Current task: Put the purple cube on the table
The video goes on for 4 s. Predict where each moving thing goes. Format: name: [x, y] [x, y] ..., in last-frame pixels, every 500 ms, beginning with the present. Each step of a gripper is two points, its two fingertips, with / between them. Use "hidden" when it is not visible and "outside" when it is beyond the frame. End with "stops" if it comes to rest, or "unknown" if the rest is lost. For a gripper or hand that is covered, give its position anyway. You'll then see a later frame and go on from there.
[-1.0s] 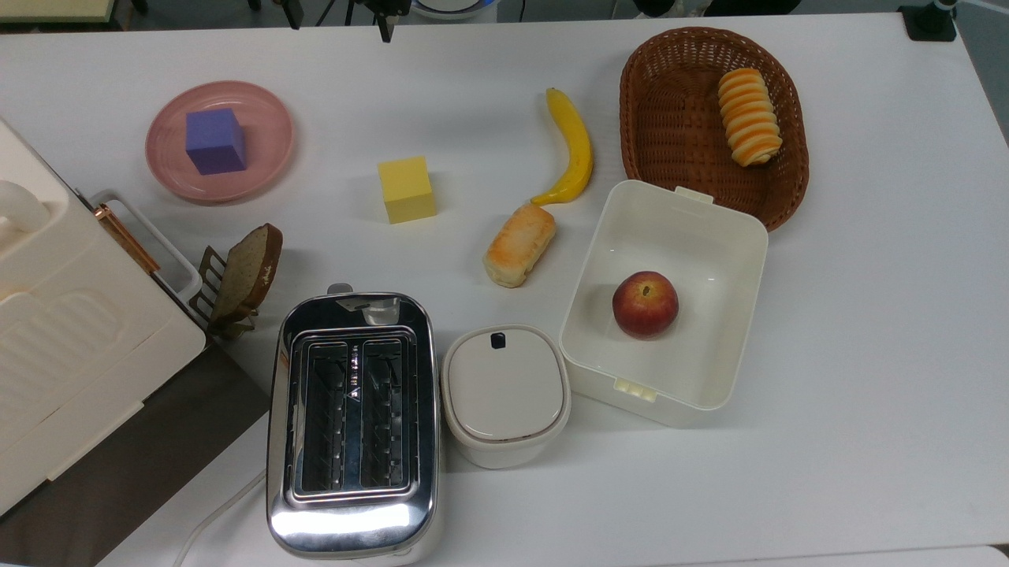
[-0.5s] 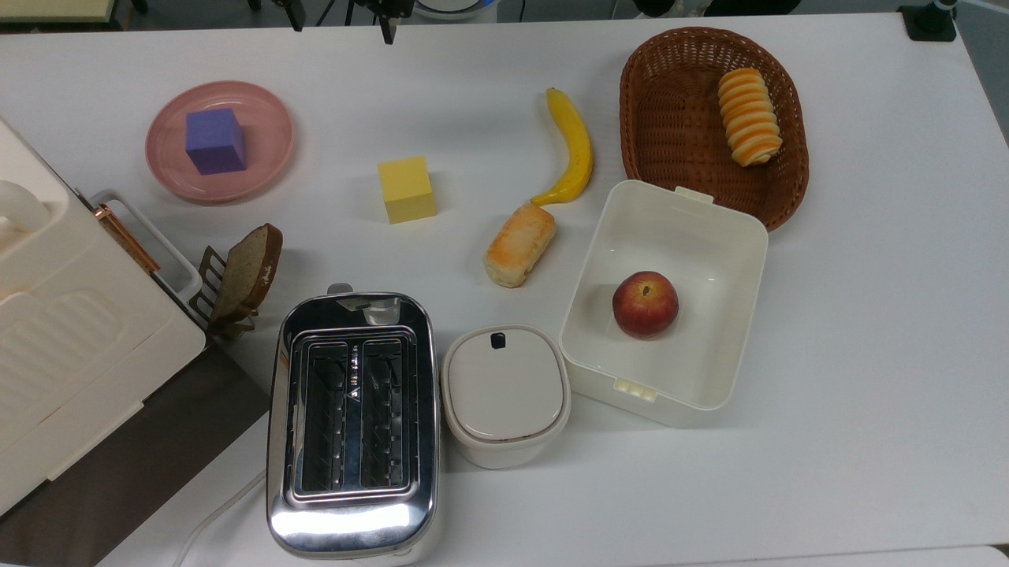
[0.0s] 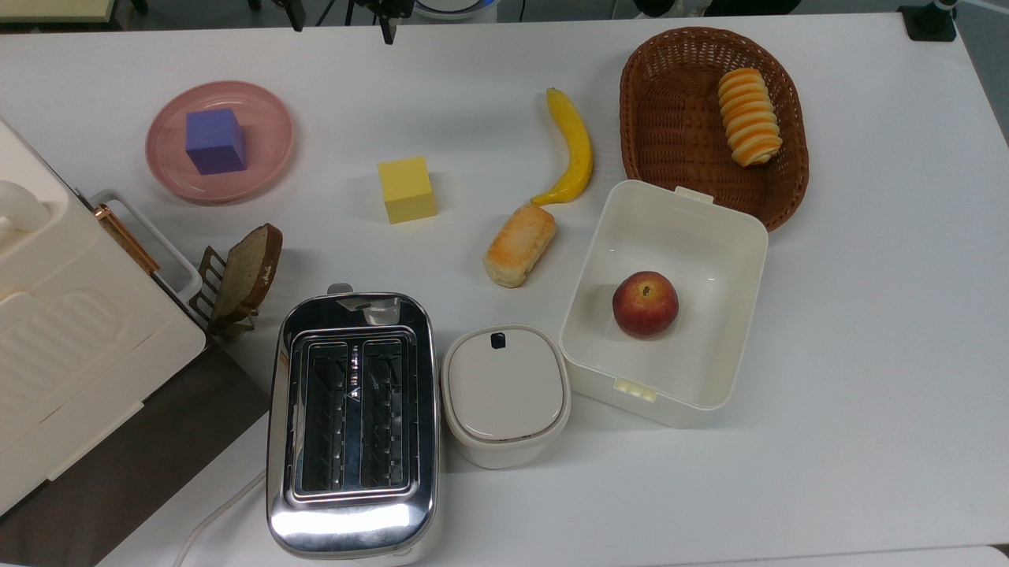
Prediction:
purple cube: [216, 140] [216, 140] [216, 140] [216, 140] [216, 140] [216, 140] [227, 128] [316, 171] [337, 192]
robot gripper: [298, 30]/[389, 43] [297, 30]/[388, 42] [280, 31]/[372, 41] [197, 73]/[280, 79] [170, 123]/[247, 125] [181, 148]/[243, 149] [199, 136]/[256, 139] [287, 176]/[345, 181] [287, 173]/[364, 180]

